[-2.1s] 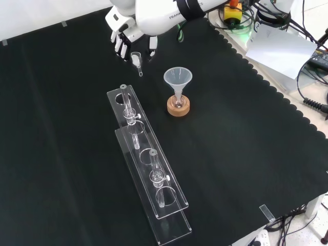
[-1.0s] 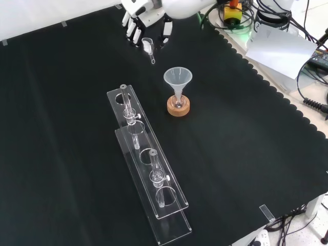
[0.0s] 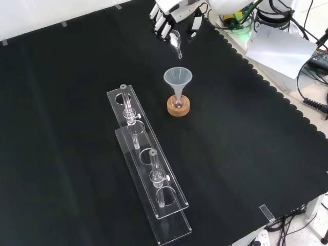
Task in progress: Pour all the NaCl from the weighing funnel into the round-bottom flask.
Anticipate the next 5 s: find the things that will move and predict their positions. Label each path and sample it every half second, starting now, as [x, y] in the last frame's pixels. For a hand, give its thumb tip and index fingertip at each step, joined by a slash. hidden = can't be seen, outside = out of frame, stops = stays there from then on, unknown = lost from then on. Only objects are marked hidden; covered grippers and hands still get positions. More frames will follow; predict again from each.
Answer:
clear glass weighing funnel: [176, 42] [179, 44] [176, 47] [174, 50] [172, 52] [172, 53] [172, 55] [173, 55] stops
white five-fingered robot hand: [189, 41]/[166, 41] [192, 43]/[169, 43] [188, 46]/[165, 46] [186, 48]/[162, 50] [184, 49]/[161, 52] [184, 50]/[160, 53] [183, 51]/[160, 55] [183, 51]/[160, 56] stops

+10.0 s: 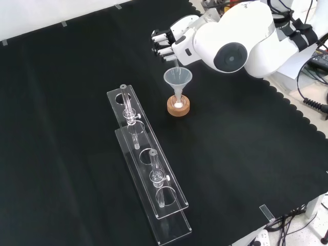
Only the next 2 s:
clear glass weighing funnel: [175, 58] [174, 58] [172, 57] [170, 57] [168, 55]
white five-fingered robot hand: [181, 52]/[163, 61] [181, 52]/[162, 60] [180, 52]/[160, 58] [180, 51]/[158, 56] [179, 50]/[155, 54]

